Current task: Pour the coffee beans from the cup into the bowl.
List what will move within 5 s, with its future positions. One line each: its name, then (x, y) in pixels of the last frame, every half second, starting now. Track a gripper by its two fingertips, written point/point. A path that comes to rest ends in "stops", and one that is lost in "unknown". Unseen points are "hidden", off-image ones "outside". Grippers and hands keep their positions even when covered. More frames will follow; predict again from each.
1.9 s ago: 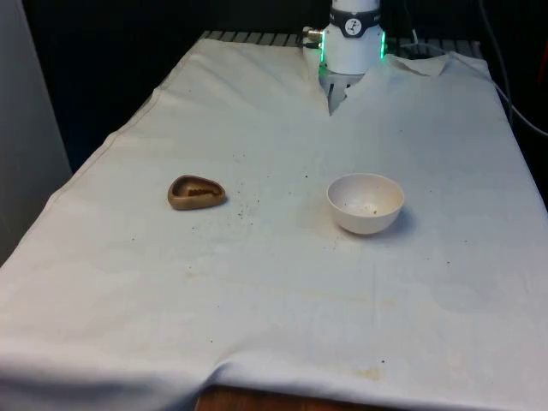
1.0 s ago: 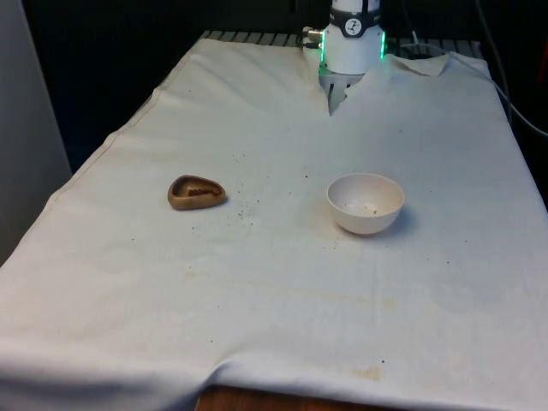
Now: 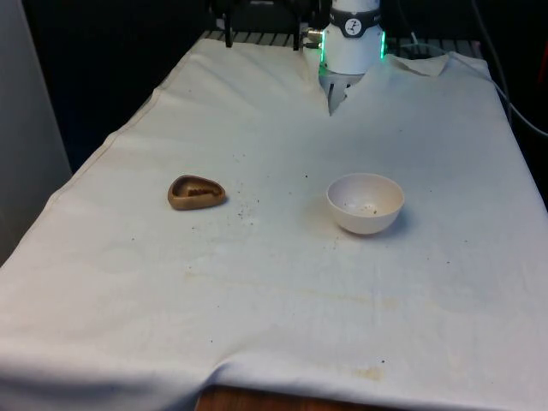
black robot gripper: (229, 46)/(296, 50) (196, 71)/(260, 75) (174, 95)/(235, 101) (155, 112)/(213, 121) (140, 125)/(195, 135) (140, 142)/(194, 150) (145, 159)/(197, 165) (140, 173)/(192, 178) (135, 180)/(186, 185) (133, 185)/(183, 189) (138, 189)/(180, 193)

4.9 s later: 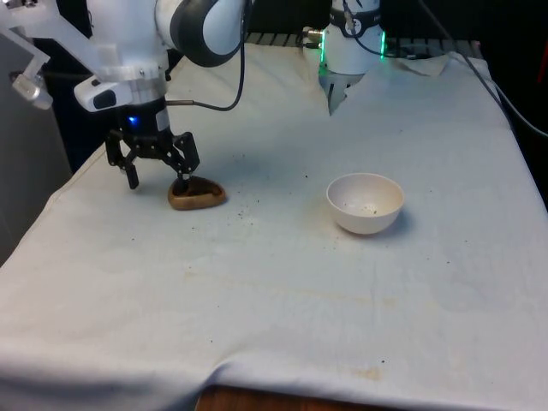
brown wooden cup: (195, 193) (181, 192) (183, 190) (188, 186) (201, 168) (215, 153) (229, 148) (238, 137) (247, 129) (256, 123) (269, 120)
dark coffee beans: (201, 193) (188, 190) (189, 190) (194, 186) (207, 168) (221, 154) (235, 150) (244, 139) (253, 132) (262, 126) (275, 124)
black robot gripper: (134, 187)/(183, 192) (153, 197)/(169, 196) (156, 193)/(170, 192) (160, 186)/(173, 185) (172, 169)/(186, 168) (185, 156)/(199, 154) (198, 150)/(212, 148) (206, 138)/(220, 135) (214, 128)/(228, 126) (223, 119)/(238, 118) (235, 115)/(252, 115)

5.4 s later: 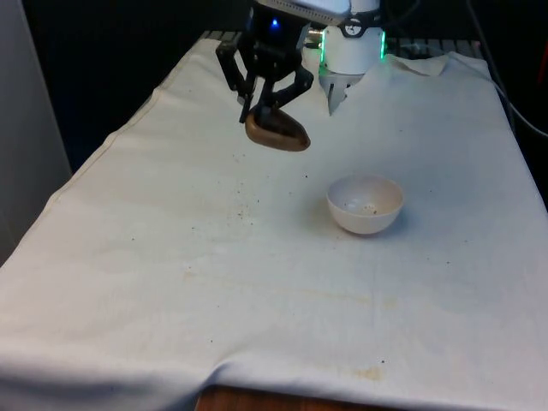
brown wooden cup: (277, 129) (288, 131) (297, 130) (307, 128) (317, 130) (324, 132) (333, 141) (336, 148) (337, 145) (342, 143) (345, 144)
dark coffee beans: (283, 134) (294, 135) (303, 134) (312, 132) (322, 134) (329, 136) hidden hidden hidden hidden hidden
black robot gripper: (241, 122)/(258, 122) (253, 122)/(269, 123) (264, 119)/(279, 121) (275, 116)/(289, 117) (287, 116)/(301, 118) (295, 116)/(308, 119) (307, 123)/(318, 127) (312, 128)/(323, 132) (315, 123)/(325, 128) (322, 118)/(331, 124) (325, 117)/(334, 123)

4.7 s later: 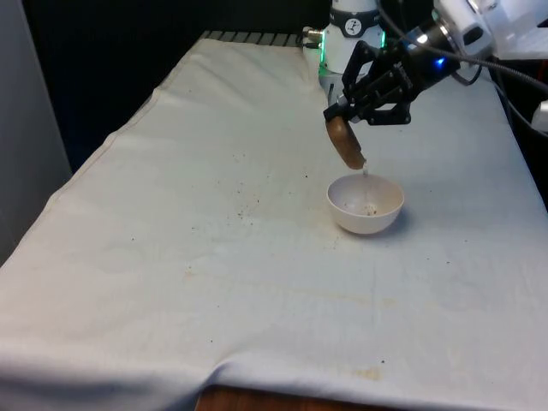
brown wooden cup: (345, 143) (344, 144) (349, 145) (354, 146) (358, 141) (359, 134) (356, 133) (354, 130) (354, 125) (359, 117) (364, 108)
dark coffee beans: hidden hidden hidden hidden (362, 151) (362, 147) (359, 148) (364, 198) (365, 211) stops
black robot gripper: (325, 117)/(334, 123) (325, 117)/(334, 123) (331, 117)/(339, 124) (337, 118)/(345, 125) (343, 112)/(349, 120) (346, 104)/(352, 113) (346, 103)/(351, 112) (346, 100)/(351, 108) (349, 94)/(353, 102) (356, 84)/(360, 94) (364, 76)/(367, 85)

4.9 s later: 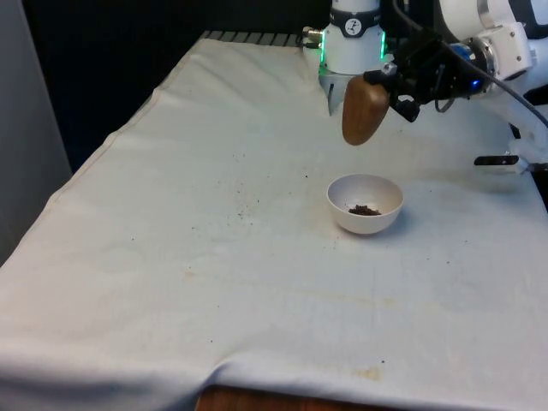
brown wooden cup: (364, 109) (366, 107) (368, 105) (369, 101) (369, 94) (364, 96) (352, 104) (336, 111) (320, 113) (303, 117) (289, 123)
black robot gripper: (363, 76)/(366, 86) (366, 74)/(368, 84) (368, 72)/(371, 82) (370, 68)/(373, 78) (371, 60)/(373, 70) (367, 62)/(369, 72) (352, 71)/(355, 81) (333, 78)/(337, 88) (315, 81)/(319, 90) (296, 85)/(301, 94) (279, 92)/(284, 101)

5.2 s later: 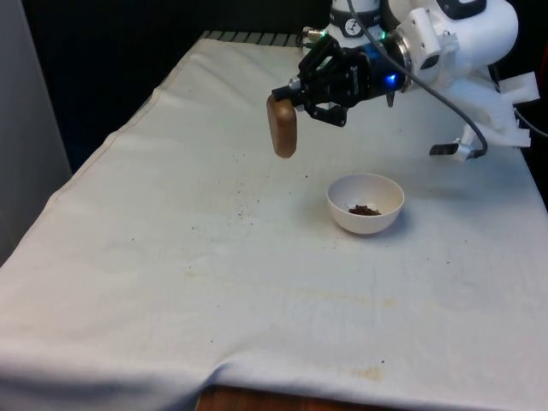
brown wooden cup: (282, 126) (271, 131) (264, 139) (260, 147) (256, 154) (252, 161) (247, 166) (240, 170) (232, 174) (225, 177) (223, 176)
black robot gripper: (272, 94)/(277, 104) (258, 99)/(265, 108) (249, 108)/(256, 117) (243, 118)/(251, 126) (237, 128)/(245, 135) (231, 137)/(240, 143) (224, 144)/(234, 150) (216, 150)/(227, 155) (206, 156)/(218, 160) (198, 162)/(210, 165) (194, 165)/(207, 167)

